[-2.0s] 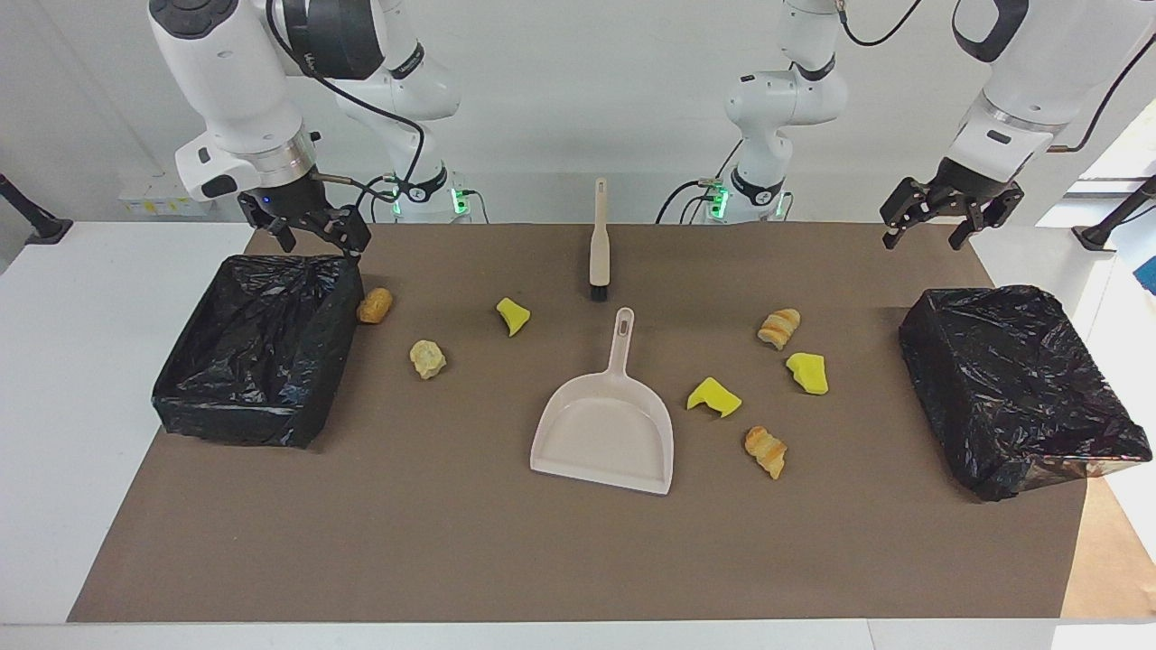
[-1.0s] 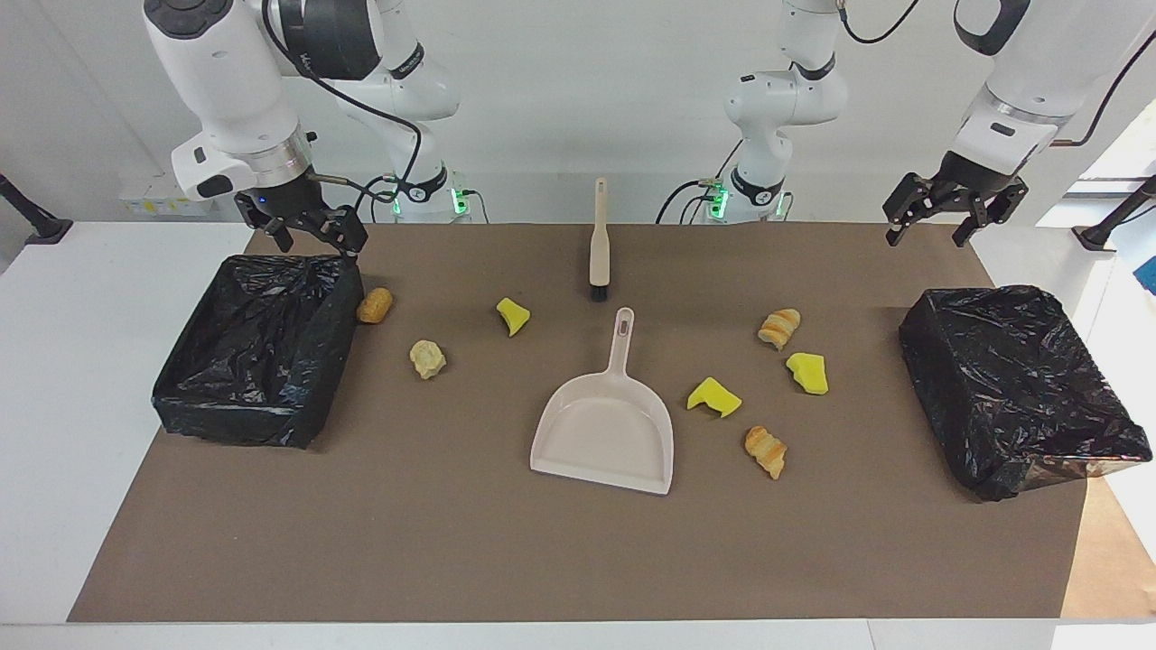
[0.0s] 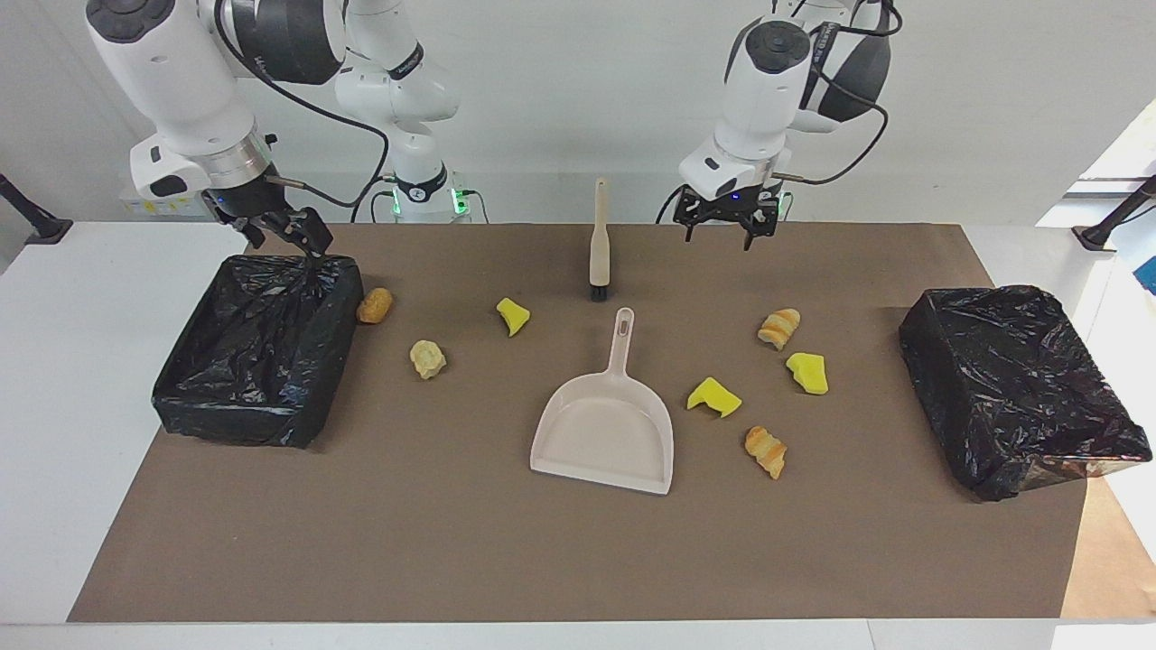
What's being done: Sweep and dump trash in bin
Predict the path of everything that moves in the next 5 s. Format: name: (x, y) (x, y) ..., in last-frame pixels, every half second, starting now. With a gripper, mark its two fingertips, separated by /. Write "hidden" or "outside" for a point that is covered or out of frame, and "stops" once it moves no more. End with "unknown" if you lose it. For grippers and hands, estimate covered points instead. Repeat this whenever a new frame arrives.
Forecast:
beige hand brush with black bristles: (600, 244) (600, 244) (600, 244) (600, 244) hidden hidden hidden hidden (659, 274) (709, 309) (772, 348)
robot's left gripper: (691, 238)/(744, 246) (599, 225)/(644, 231) (576, 212)/(615, 219) (575, 212)/(613, 218) (582, 216)/(606, 220) (583, 215)/(603, 218) (589, 218)/(601, 220) (626, 229)/(638, 229) (666, 254)/(679, 253) (724, 283)/(738, 284) (762, 297)/(776, 298)
robot's right gripper: (260, 244)/(316, 262) (325, 292)/(384, 300) (443, 352)/(499, 361) (506, 371)/(558, 384) (573, 374)/(623, 386) (588, 377)/(638, 387) (593, 378)/(637, 386) (594, 376)/(639, 385) (601, 367)/(648, 376) (601, 367)/(644, 376) (616, 374)/(633, 377)

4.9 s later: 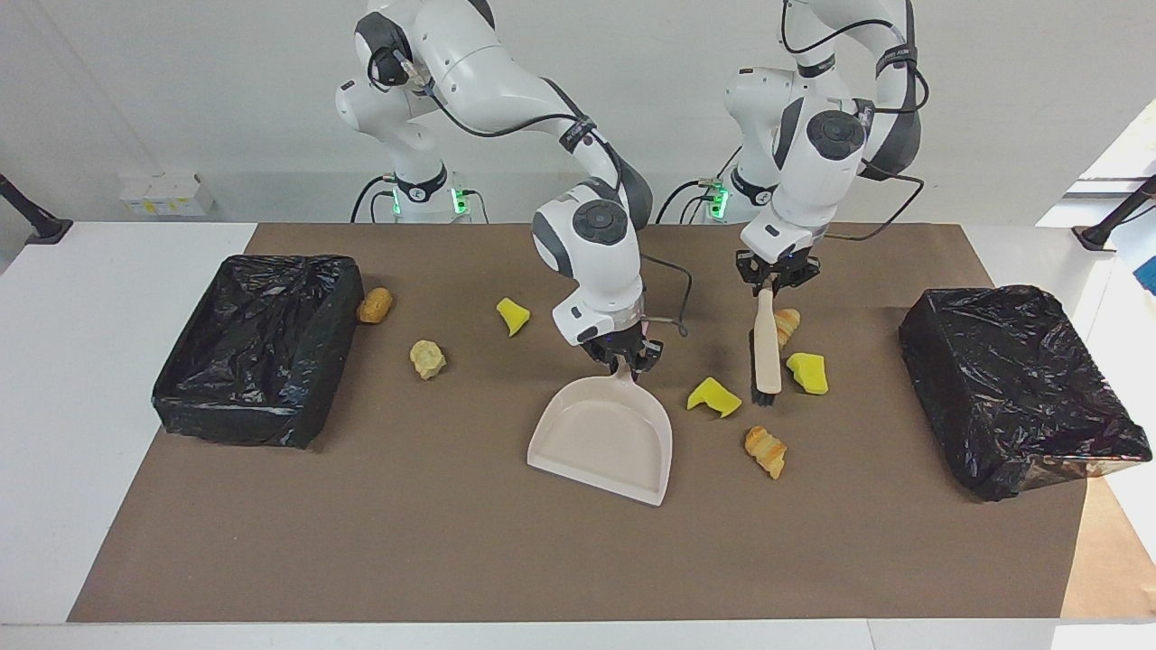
beige dustpan: (605, 428) (606, 419) (601, 376) (589, 373) (576, 370) (566, 371) (561, 367) (564, 347) (569, 332) (562, 338) (572, 363)
beige hand brush with black bristles: (766, 341) (790, 367) (818, 386) (826, 388) (833, 389) (871, 397) (903, 412) (857, 428) (807, 435) (790, 427) (761, 398)
striped croissant piece: (766, 451) (766, 451) (766, 451) (766, 451) (766, 451) (766, 451) (766, 451) (766, 451) (766, 451) (754, 440) (730, 412)
robot's left gripper: (757, 294)/(772, 295) (780, 316)/(795, 317) (802, 333)/(817, 333) (814, 341)/(829, 341) (813, 342)/(828, 342) (855, 351)/(870, 349) (870, 367)/(885, 366) (828, 387)/(843, 388) (797, 378)/(811, 383) (785, 357)/(799, 364) (756, 337)/(770, 340)
robot's right gripper: (614, 373)/(635, 378) (616, 361)/(634, 364) (579, 320)/(597, 316) (548, 327)/(561, 316) (517, 345)/(525, 331) (506, 379)/(507, 363) (504, 363)/(504, 347) (512, 324)/(512, 308) (514, 318)/(518, 302) (497, 333)/(504, 318) (525, 354)/(530, 339)

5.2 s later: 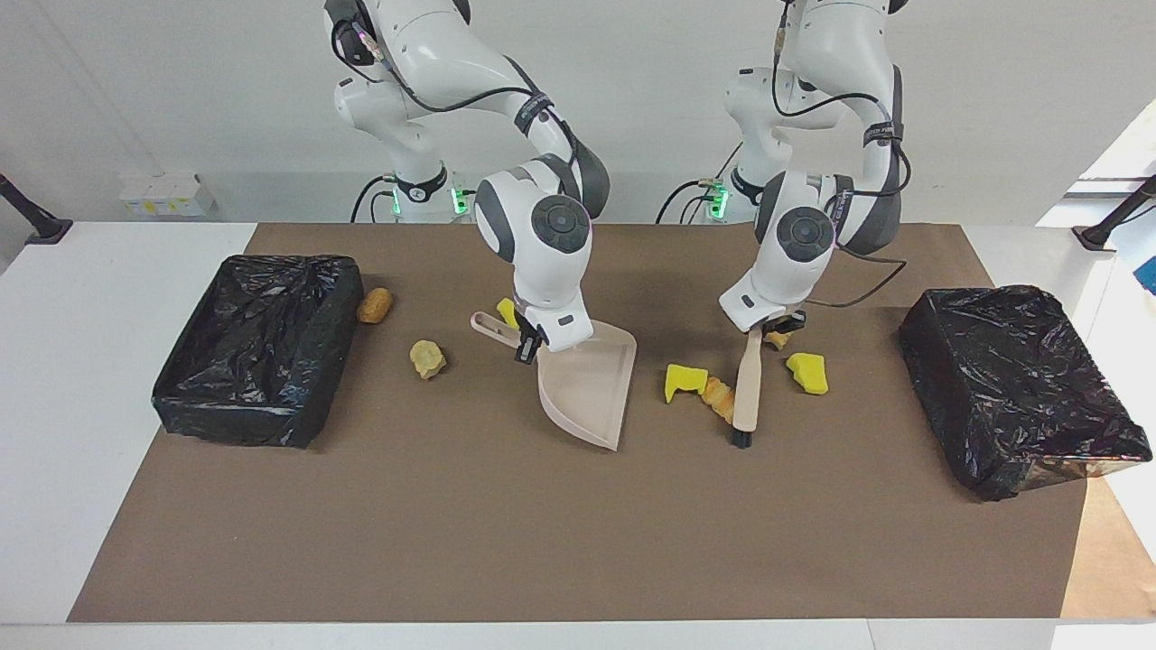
beige hand brush with black bristles: (748, 383) (695, 364) (646, 349) (692, 355) (762, 333) (800, 302) (799, 296) (784, 319) (788, 336) (798, 345) (791, 351)
notched yellow sponge piece: (685, 381) (630, 364) (603, 359) stops
yellow sponge piece with green backing: (807, 372) (807, 372) (807, 372) (807, 372) (807, 372) (807, 372) (807, 372) (793, 384) (775, 400) (766, 408) (766, 408)
striped croissant piece: (719, 399) (665, 380) (638, 376) (646, 377) (647, 377) stops
striped croissant piece: (778, 327) (778, 327) (778, 327) (778, 327) (778, 327) (778, 327) (778, 328) (763, 346) (749, 361) (742, 368) (742, 368)
robot's left gripper: (747, 331)/(761, 333) (688, 316)/(702, 318) (640, 303)/(653, 306) (671, 308)/(684, 306) (725, 298)/(737, 291) (762, 270)/(772, 261) (755, 271)/(765, 263) (740, 296)/(751, 290) (739, 303)/(751, 299) (770, 305)/(783, 301) (730, 319)/(742, 317)

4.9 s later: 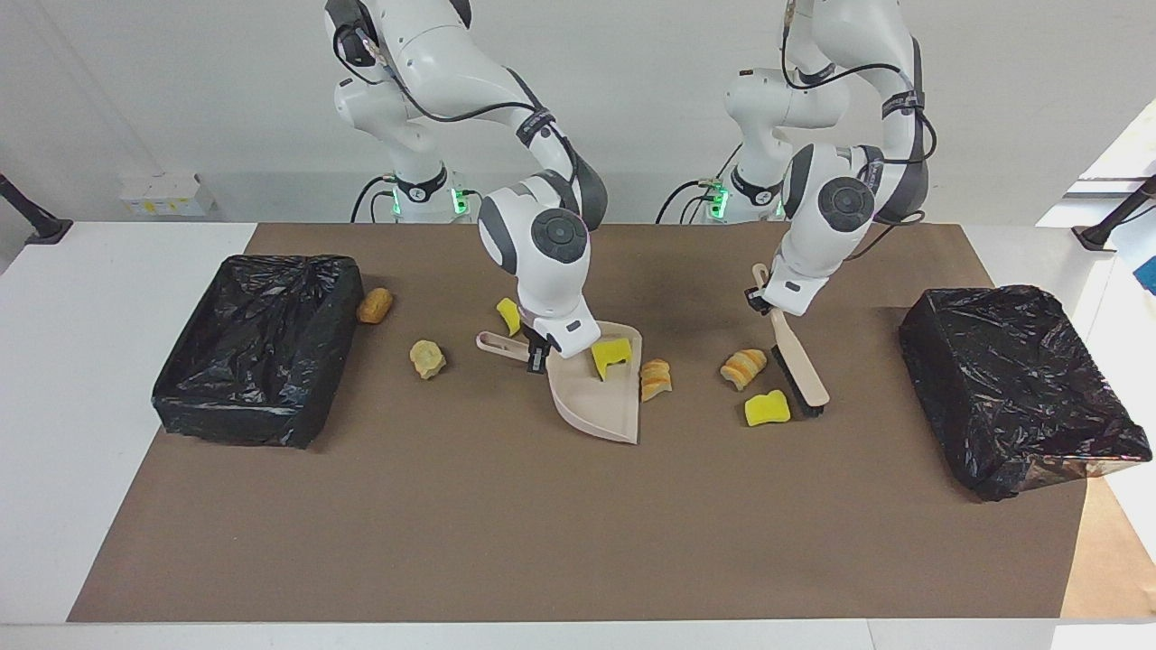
beige hand brush with black bristles: (793, 350) (775, 352) (655, 333) (636, 327) (691, 337) (669, 340) (655, 342) (664, 342) (650, 338) (670, 344) (678, 350)
notched yellow sponge piece: (610, 354) (609, 354) (591, 351) stops
yellow sponge piece with green backing: (766, 408) (756, 407) (642, 398) (623, 397) (635, 397) (628, 394) (633, 390) (649, 387) (645, 390) (643, 392) (633, 389)
striped croissant piece: (656, 379) (651, 380) (594, 386) stops
striped croissant piece: (742, 368) (733, 368) (628, 365) (612, 365) stops
robot's left gripper: (747, 317)/(760, 314) (668, 307)/(680, 306) (616, 288)/(629, 288) (621, 279)/(634, 278) (668, 296)/(680, 294) (658, 305)/(671, 306) (636, 289)/(649, 290) (665, 294)/(678, 295) (635, 291)/(648, 292) (643, 289)/(657, 289) (674, 310)/(687, 310)

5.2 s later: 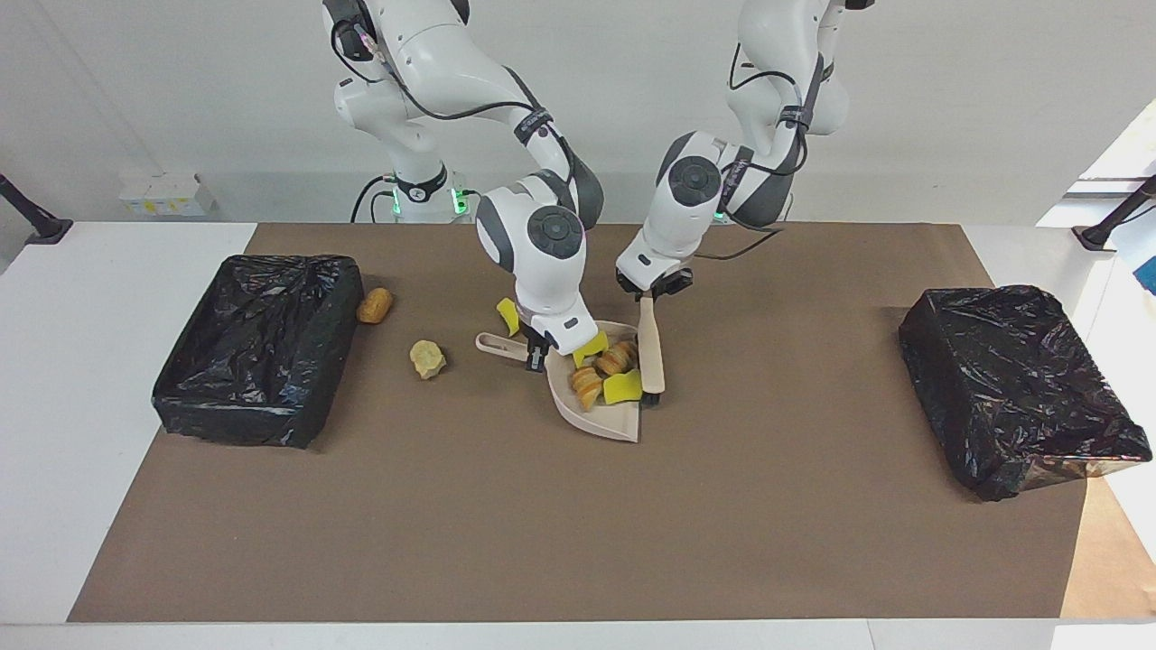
beige dustpan: (587, 377) (587, 377) (558, 378) (502, 378) (437, 367) (325, 336) (262, 314) (213, 310) (195, 305) (174, 298) (186, 298)
beige hand brush with black bristles: (648, 345) (664, 348) (693, 358) (702, 356) (677, 336) (643, 297) stops
notched yellow sponge piece: (589, 345) (587, 345) (560, 346) (505, 346) (445, 334) (337, 303) (272, 282) (225, 277) (217, 275) (234, 285) (255, 305)
yellow sponge piece with green backing: (621, 386) (616, 388) (587, 390) (531, 393) (468, 383) (349, 353) (284, 331) (244, 329) (242, 333) (268, 348) (291, 354)
striped croissant piece: (585, 386) (580, 388) (551, 389) (495, 391) (430, 381) (310, 353) (243, 329) (202, 323) (199, 323) (226, 340) (251, 367)
striped croissant piece: (616, 358) (611, 356) (585, 357) (532, 358) (472, 346) (364, 315) (301, 294) (256, 294) (251, 295) (274, 311) (305, 329)
robot's left gripper: (640, 300)/(653, 301) (645, 302)/(658, 302) (675, 313)/(687, 311) (676, 312)/(689, 310) (625, 279)/(638, 277) (628, 260)/(640, 259) (632, 277)/(670, 267) (680, 307)/(723, 295) (768, 327)/(819, 327) (827, 269)/(886, 277) (837, 251)/(897, 257)
robot's right gripper: (535, 367)/(538, 352) (535, 367)/(538, 352) (531, 367)/(534, 352) (443, 368)/(448, 352) (327, 354)/(336, 337) (229, 307)/(239, 291) (165, 296)/(175, 280) (134, 287)/(143, 270) (108, 279)/(116, 261) (103, 264)/(113, 246) (89, 252)/(100, 235)

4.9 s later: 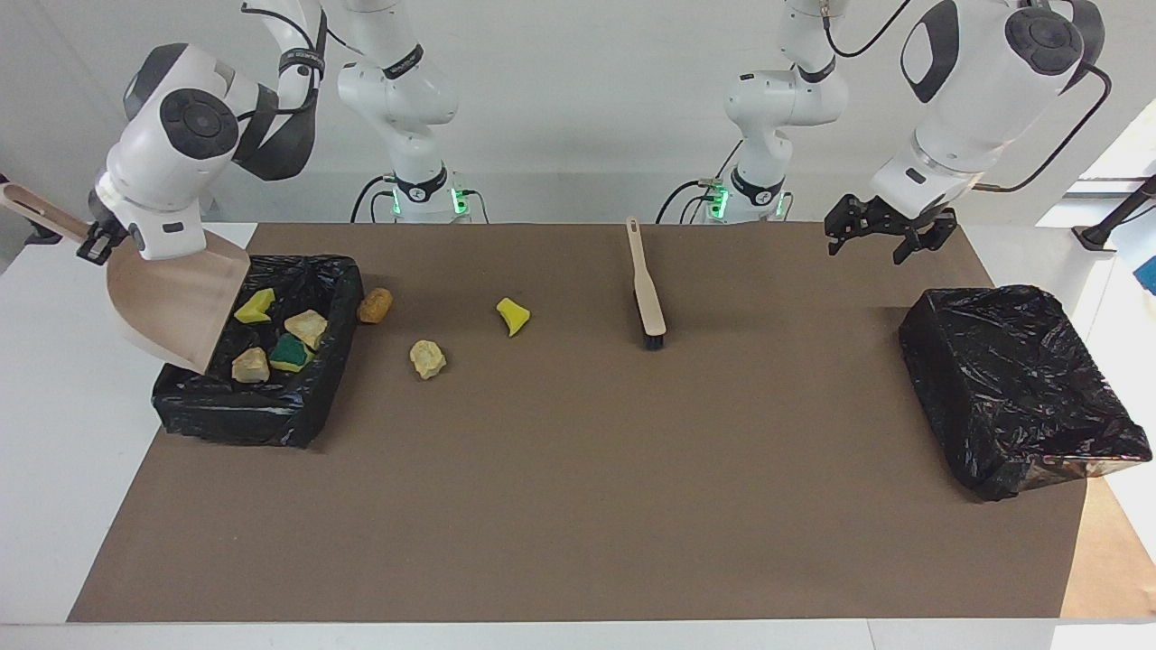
beige dustpan: (164, 289) (245, 323) (363, 366) (472, 400) (571, 418) (646, 426) (658, 426) (666, 426) (667, 426) (657, 434) (656, 435)
robot's left gripper: (836, 250)/(896, 258) (838, 253)/(896, 255) (836, 253)/(895, 255) (863, 258)/(924, 259) (863, 261)/(927, 266) (880, 262)/(943, 264) (872, 251)/(934, 255) stops
robot's right gripper: (91, 253)/(103, 236) (159, 272)/(172, 257) (305, 308)/(323, 298) (453, 349)/(473, 345) (590, 350)/(610, 349) (650, 370)/(668, 369) (652, 370)/(670, 369) (649, 371)/(666, 370) (646, 374)/(663, 372) (622, 383)/(647, 382) (545, 385)/(596, 388)

